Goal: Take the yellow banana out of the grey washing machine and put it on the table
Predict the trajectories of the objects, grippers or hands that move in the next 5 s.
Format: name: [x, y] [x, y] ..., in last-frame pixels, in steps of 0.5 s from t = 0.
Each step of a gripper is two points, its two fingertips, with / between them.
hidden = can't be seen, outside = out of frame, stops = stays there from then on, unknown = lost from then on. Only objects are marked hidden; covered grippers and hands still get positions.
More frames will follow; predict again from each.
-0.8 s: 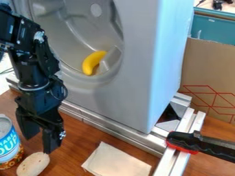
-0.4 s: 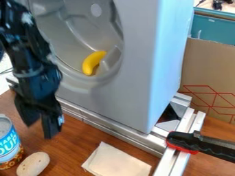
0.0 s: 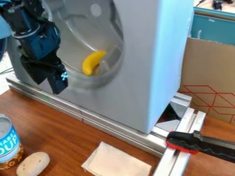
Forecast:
yellow banana: [92, 62] [92, 62] [92, 61] [90, 60] [87, 59] [84, 68] [68, 110] [69, 145] [72, 168] hidden [71, 175]
black robot gripper: [40, 83]/[58, 93] [57, 73]/[74, 80] [72, 68]/[88, 71] [75, 68]/[88, 70] [72, 66]/[82, 68] [64, 77]/[76, 80] [42, 121]/[56, 126] [41, 153]/[54, 160] [46, 170]/[57, 174] [42, 175]/[52, 175] [48, 175]/[59, 175]

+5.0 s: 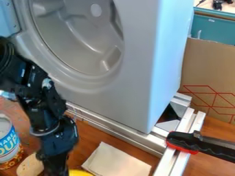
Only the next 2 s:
black robot gripper: [48, 175]/[59, 175] [45, 175]/[55, 175] [42, 175]/[61, 175] [41, 154]/[58, 162] [40, 132]/[56, 147]

